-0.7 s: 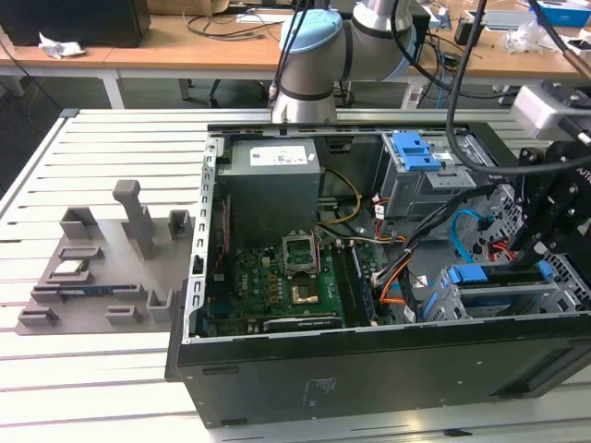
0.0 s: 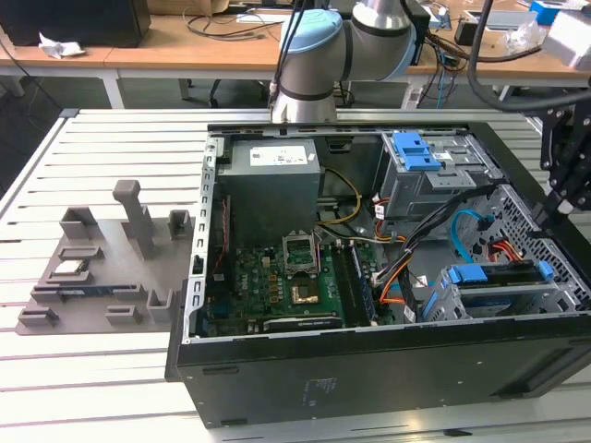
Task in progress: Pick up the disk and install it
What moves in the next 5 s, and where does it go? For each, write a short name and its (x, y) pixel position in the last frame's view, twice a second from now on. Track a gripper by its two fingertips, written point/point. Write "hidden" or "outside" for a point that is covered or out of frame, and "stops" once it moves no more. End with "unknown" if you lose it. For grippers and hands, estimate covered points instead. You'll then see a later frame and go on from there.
gripper: (539, 227)/(539, 227) (549, 213)/(549, 213) (549, 212)/(550, 213) (549, 212)/(550, 213) (542, 203)/(557, 222) (534, 201)/(553, 225) (514, 211)/(533, 235) (471, 217)/(486, 238) (471, 217)/(486, 238) (476, 225)/(479, 229) (478, 229)/(481, 233)

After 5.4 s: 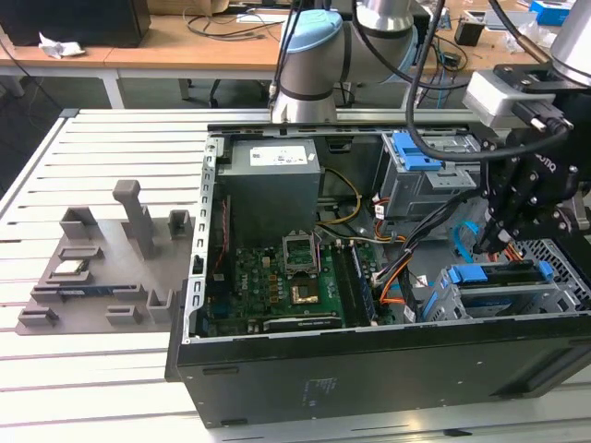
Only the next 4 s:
blue SATA cable: (467, 241) (474, 242) (479, 243) (484, 244) (489, 246) (489, 245) (486, 243) stops
gripper: (485, 244)/(488, 248) (496, 256)/(499, 260) (510, 261)/(513, 265) (518, 275)/(521, 280) (519, 269)/(522, 274) (515, 272)/(519, 276) (507, 262)/(511, 266) (505, 258)/(508, 262) (504, 258)/(507, 262)

